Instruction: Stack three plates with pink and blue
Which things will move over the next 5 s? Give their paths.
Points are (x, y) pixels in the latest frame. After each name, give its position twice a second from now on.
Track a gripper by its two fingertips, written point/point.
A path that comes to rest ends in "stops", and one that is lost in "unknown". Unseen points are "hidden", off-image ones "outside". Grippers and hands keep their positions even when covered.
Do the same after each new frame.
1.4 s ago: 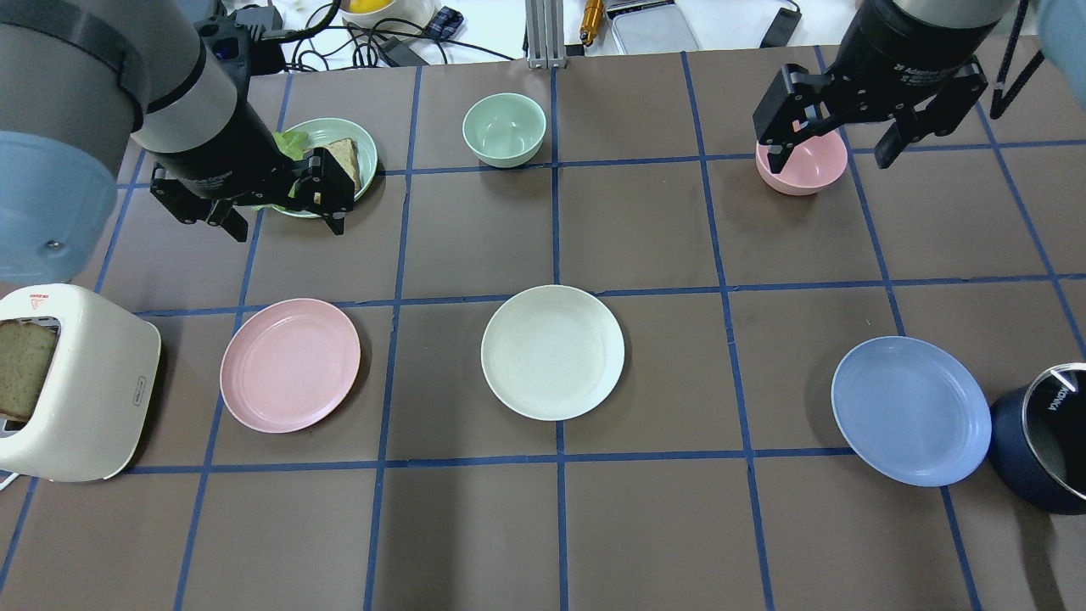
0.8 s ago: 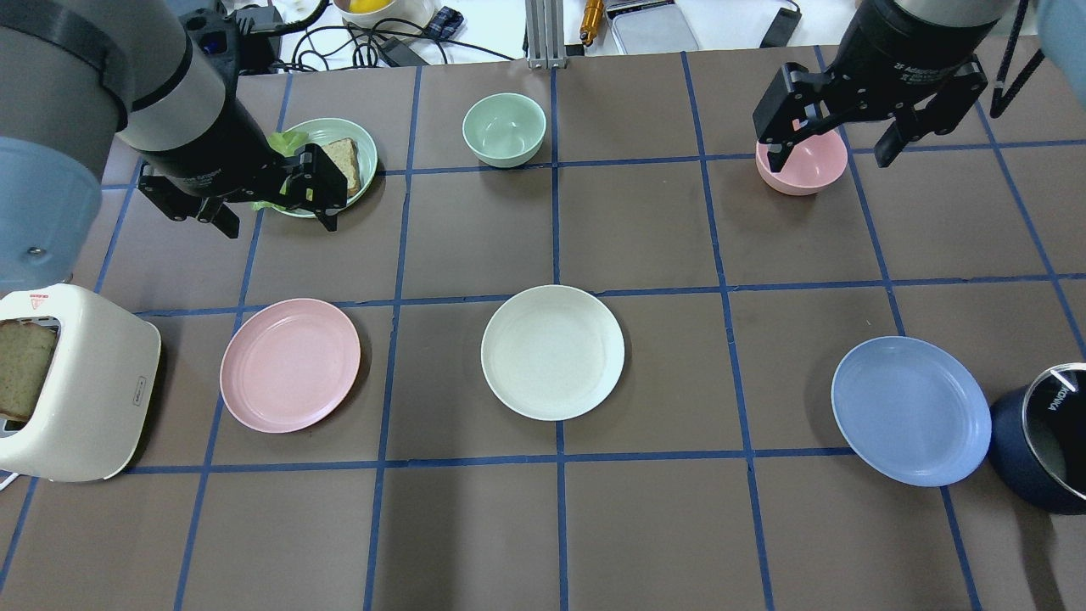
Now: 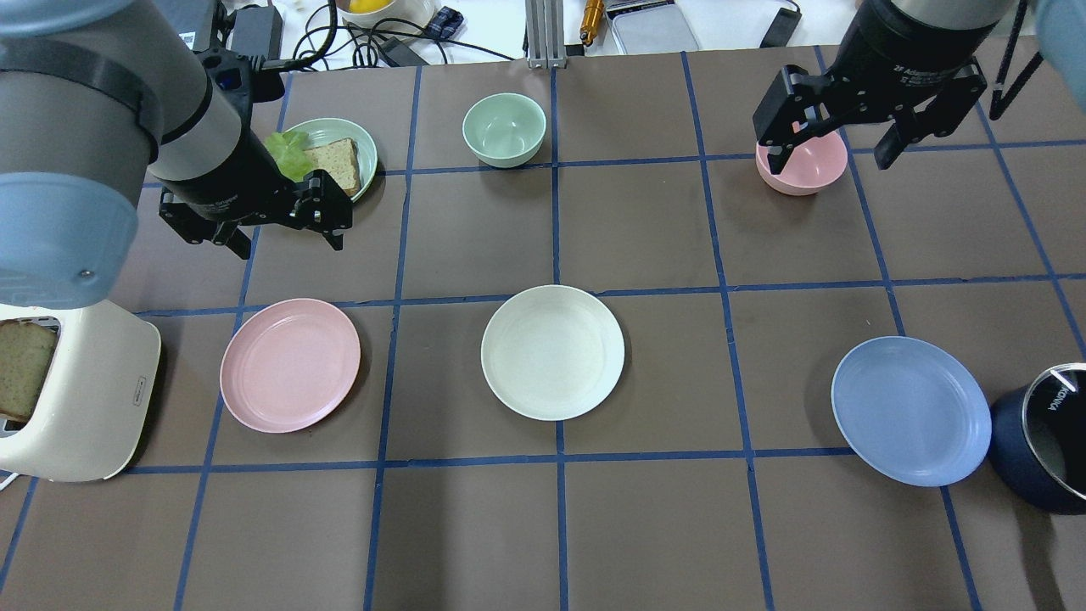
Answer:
pink plate: (290, 365) (290, 365) (290, 365) (290, 365) (290, 365) (290, 365) (290, 365) (290, 365) (291, 366) (297, 365) (324, 347)
robot's left gripper: (252, 250)/(337, 242) (278, 290)/(351, 280) (298, 330)/(359, 322) (312, 347)/(351, 342) (320, 354)/(359, 349) (327, 362)/(365, 358) (331, 372)/(369, 368) (339, 374)/(372, 372) (347, 376)/(369, 375) (354, 375)/(359, 375) (370, 363)/(373, 363)
robot's right gripper: (777, 164)/(875, 161) (777, 164)/(875, 160) (778, 165)/(876, 161) (778, 166)/(876, 163) (778, 167)/(876, 163) (778, 167)/(876, 163) (779, 166)/(877, 163) (785, 174)/(882, 171) (796, 183)/(893, 178) (802, 184)/(900, 180) (804, 186)/(902, 182)

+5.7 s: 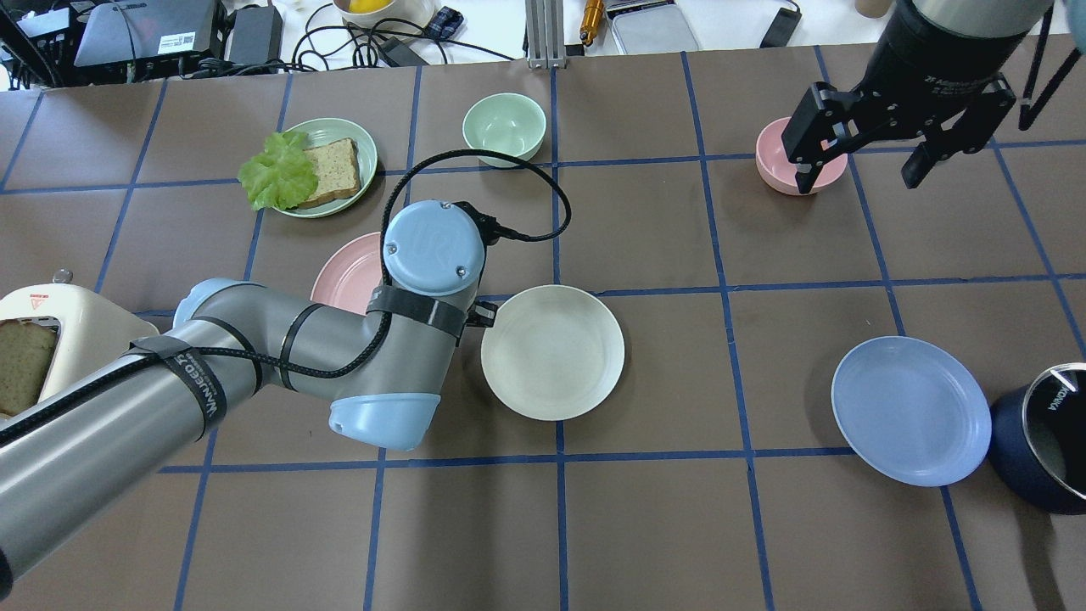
pink plate: (383, 300) (427, 290) (495, 291) (536, 300) (533, 328) (530, 345) (540, 346) (551, 343) stops
robot's left gripper: (441, 315)/(444, 316) (489, 308)/(492, 309) (552, 308)/(555, 309) (597, 314)/(600, 315) (594, 340)/(597, 340) (600, 346)/(603, 347) (604, 350)/(607, 350) (621, 339)/(624, 340) (618, 344)/(620, 344) stops
robot's right gripper: (805, 184)/(903, 181) (810, 185)/(908, 181) (811, 186)/(910, 181) (814, 186)/(913, 180) (817, 187)/(916, 181) (856, 195)/(949, 188) (897, 254)/(971, 239) (917, 320)/(972, 291) (934, 368)/(978, 340) (935, 382)/(964, 360) (948, 377)/(957, 370)

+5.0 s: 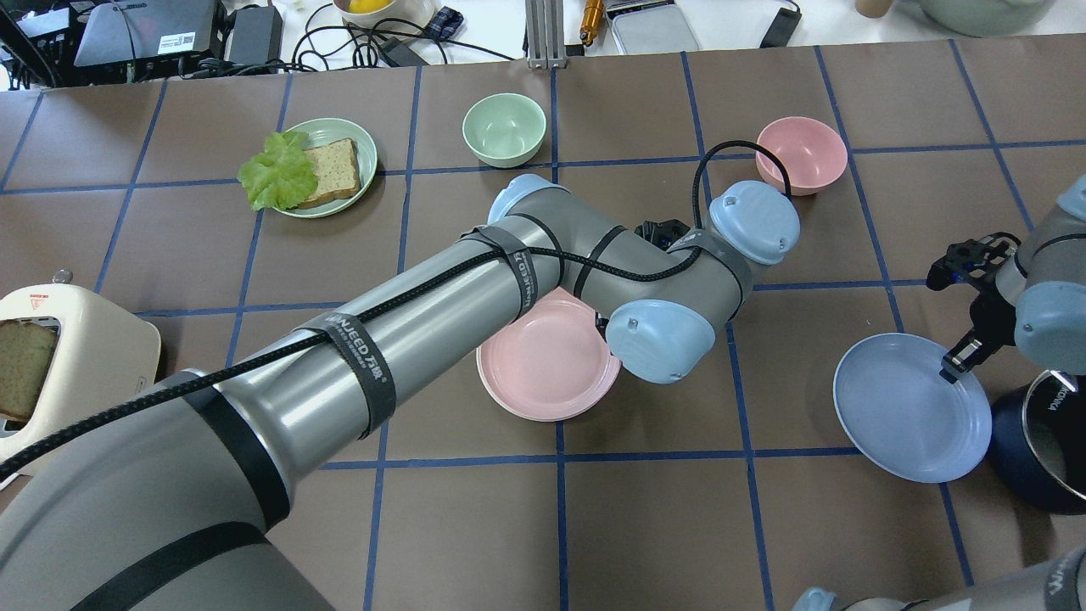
blue plate: (913, 407) (899, 402) (858, 379) (793, 334) (672, 330) (580, 335) (563, 347) (548, 351) stops
robot's left gripper: (613, 348)/(621, 349) (592, 335)/(644, 343) (568, 297)/(638, 309) (493, 244)/(573, 259) (381, 214)/(471, 233) (309, 215)/(404, 227) (276, 259)/(371, 269) (267, 271)/(363, 274) (278, 245)/(370, 241) (278, 232)/(370, 228) (272, 231)/(364, 229)
robot's right gripper: (946, 378)/(958, 369) (946, 372)/(952, 368) (917, 349)/(921, 348) (858, 312)/(861, 312) (746, 311)/(749, 310) (648, 321)/(652, 321) (629, 332)/(633, 332) (601, 313)/(644, 312) (610, 241)/(680, 238) (671, 152)/(757, 146) (752, 153)/(851, 150)

